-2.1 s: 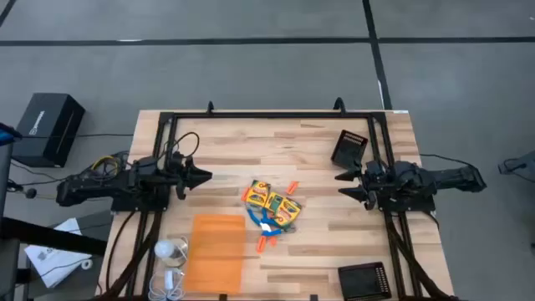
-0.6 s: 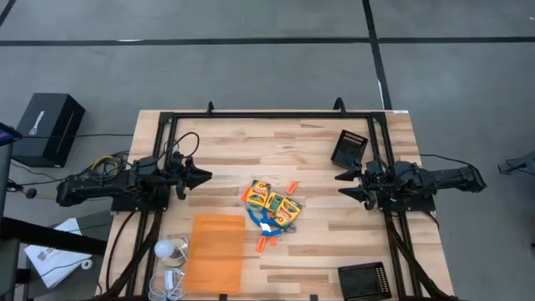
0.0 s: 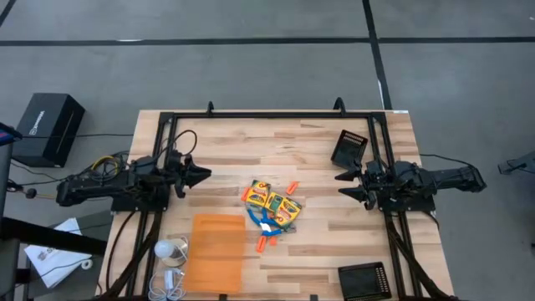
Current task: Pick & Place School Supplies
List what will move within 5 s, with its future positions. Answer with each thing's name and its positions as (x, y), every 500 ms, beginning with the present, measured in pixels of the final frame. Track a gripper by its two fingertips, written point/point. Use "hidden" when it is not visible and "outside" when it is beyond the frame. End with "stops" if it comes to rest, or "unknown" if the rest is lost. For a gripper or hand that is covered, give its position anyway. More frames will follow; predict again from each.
robot's left gripper: (212, 171)/(211, 174) (209, 160)/(209, 162) (195, 145)/(193, 146) (192, 141)/(189, 143) (212, 146)/(209, 148) (238, 144)/(237, 147) (255, 154)/(255, 158) (252, 152)/(252, 156) (248, 143)/(248, 147) stops
robot's right gripper: (337, 190)/(334, 179) (338, 189)/(334, 178) (358, 155)/(352, 148) (378, 139)/(370, 132) (369, 138)/(363, 133) (351, 128)/(350, 121) (313, 123)/(321, 110) (315, 175)/(322, 164) (311, 221)/(321, 220) (291, 222)/(300, 225) (290, 222)/(299, 224)

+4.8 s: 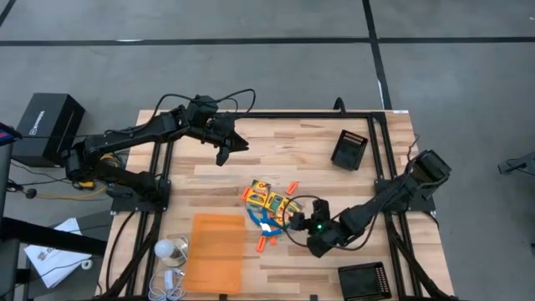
yellow crayon box: (287, 212) (287, 212) (285, 210) (284, 207) (281, 205) (278, 203) (266, 192) (246, 200) (222, 220) (223, 231) (224, 240)
robot's left gripper: (248, 145)/(248, 148) (246, 146)/(247, 150) (244, 149)/(244, 152) (242, 143)/(243, 146) (239, 144)/(239, 147) (239, 145)/(239, 148) (240, 143)/(240, 146) (232, 119)/(234, 122) stops
robot's right gripper: (290, 219)/(299, 221) (287, 223)/(296, 225) (284, 217)/(292, 219) (283, 211)/(291, 214) (284, 208)/(287, 209) (282, 207)/(282, 207) (277, 194)/(277, 194) (253, 200)/(253, 199) (231, 223)/(231, 222) (227, 237)/(227, 236) (228, 233)/(229, 228)

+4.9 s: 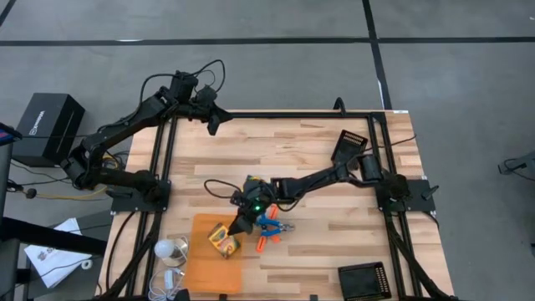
yellow crayon box: (252, 191) (252, 191) (252, 191) (252, 191) (252, 191) (252, 192) (253, 192) (255, 182) (247, 183) (225, 210) (210, 242)
robot's left gripper: (231, 115)/(232, 118) (233, 120)/(234, 123) (229, 158)/(231, 159) (232, 184)/(235, 185) (240, 186)/(244, 186) (243, 189)/(247, 189) (249, 193)/(252, 194) (252, 191)/(253, 191) (246, 175)/(246, 175) (212, 218)/(212, 219) (205, 243)/(204, 245)
robot's right gripper: (228, 235)/(229, 230) (225, 208)/(224, 203) (242, 177)/(241, 170) (248, 166)/(247, 157) (249, 171)/(247, 162) (251, 169)/(250, 159) (251, 167)/(250, 158) (251, 166)/(249, 157) (251, 158)/(249, 149) stops

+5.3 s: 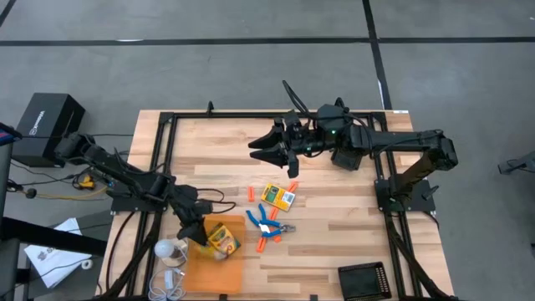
yellow crayon box: (278, 197) (278, 197) (278, 197) (278, 197) (278, 197) (278, 197) (278, 197) (281, 198) (287, 202) (288, 192) (271, 199)
robot's left gripper: (207, 241)/(205, 245) (230, 219)/(227, 221) (252, 185)/(253, 186) (263, 182)/(264, 184) (263, 184)/(265, 186) (263, 185)/(265, 187) (264, 186)/(266, 189) (269, 191)/(272, 194) (281, 196)/(281, 196) (285, 185)/(285, 185) (243, 197)/(243, 197)
robot's right gripper: (251, 155)/(249, 147) (250, 148)/(249, 140) (252, 138)/(250, 131) (252, 137)/(251, 129) (253, 138)/(251, 130) (253, 139)/(251, 131) (253, 137)/(251, 129) (254, 137)/(251, 129) (253, 137)/(251, 129) (256, 131)/(253, 123) (258, 131)/(255, 121)

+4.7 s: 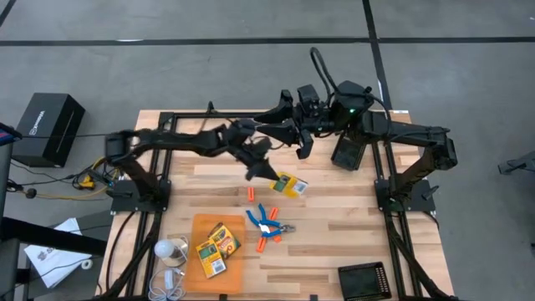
yellow crayon box: (288, 185) (260, 208) (231, 231) (208, 249) stops
robot's left gripper: (277, 181)/(277, 181) (227, 210)/(227, 210) (203, 234)/(203, 235) (219, 232)/(217, 236) (227, 183)/(223, 186) (206, 140)/(202, 143) (210, 133)/(207, 136) (216, 136)/(213, 139) (217, 136)/(214, 139) (217, 136)/(214, 139) (221, 140)/(218, 142)
robot's right gripper: (258, 128)/(255, 119) (258, 133)/(255, 124) (257, 139)/(254, 130) (256, 146)/(254, 137) (270, 191)/(270, 183) (273, 211)/(273, 203) (269, 225)/(269, 218) (266, 227)/(266, 220) (265, 225)/(265, 218) (268, 225)/(269, 219) (266, 218)/(267, 216)

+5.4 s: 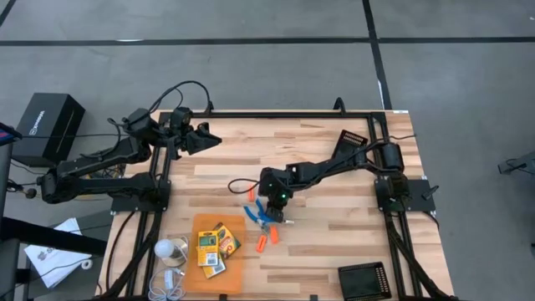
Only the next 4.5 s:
blue-handled pliers: (274, 218) (290, 184) (305, 150) (324, 140) (344, 145) stops
robot's right gripper: (266, 215)/(266, 215) (264, 186)/(264, 186) (294, 134)/(294, 134) (333, 123)/(333, 123) (354, 137)/(354, 137) (349, 132)/(349, 132) (341, 136)/(346, 135) (340, 143)/(349, 139) (343, 154)/(349, 145) (345, 151)/(349, 142)

